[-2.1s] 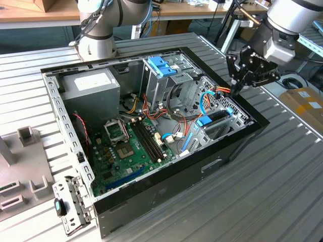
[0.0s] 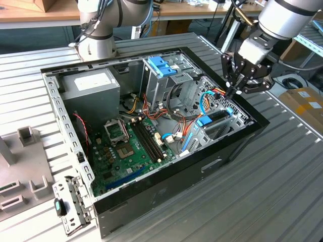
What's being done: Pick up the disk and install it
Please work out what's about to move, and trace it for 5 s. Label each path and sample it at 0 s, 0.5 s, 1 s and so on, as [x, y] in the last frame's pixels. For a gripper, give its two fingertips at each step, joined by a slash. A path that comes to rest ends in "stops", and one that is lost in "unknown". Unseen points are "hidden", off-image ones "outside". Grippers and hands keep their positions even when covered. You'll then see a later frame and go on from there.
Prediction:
black SATA power connector: [227, 95] [226, 97] [224, 98] [223, 100] [222, 100] [221, 101] [218, 102] [218, 104] [219, 105] stops
gripper: [229, 94]/[231, 96] [227, 95]/[229, 97] [225, 96]/[227, 98] [224, 98]/[226, 99] [224, 99]/[226, 101] [223, 100]/[225, 101] [220, 101]/[222, 103] [219, 102]/[221, 104] [219, 104]/[221, 106] [221, 106]/[223, 108] [223, 108]/[225, 110]

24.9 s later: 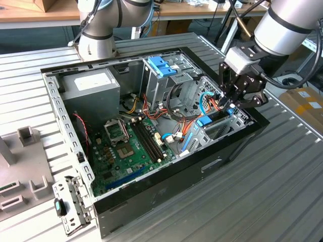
gripper: [223, 104]/[227, 109] [226, 105]/[226, 106] [228, 104]/[228, 104] [230, 103]/[230, 103] [232, 102]/[232, 102] [232, 102]/[232, 102] [232, 102]/[232, 102] [230, 103]/[230, 103] [226, 106]/[226, 106] [225, 107]/[225, 107] [224, 108]/[224, 108]

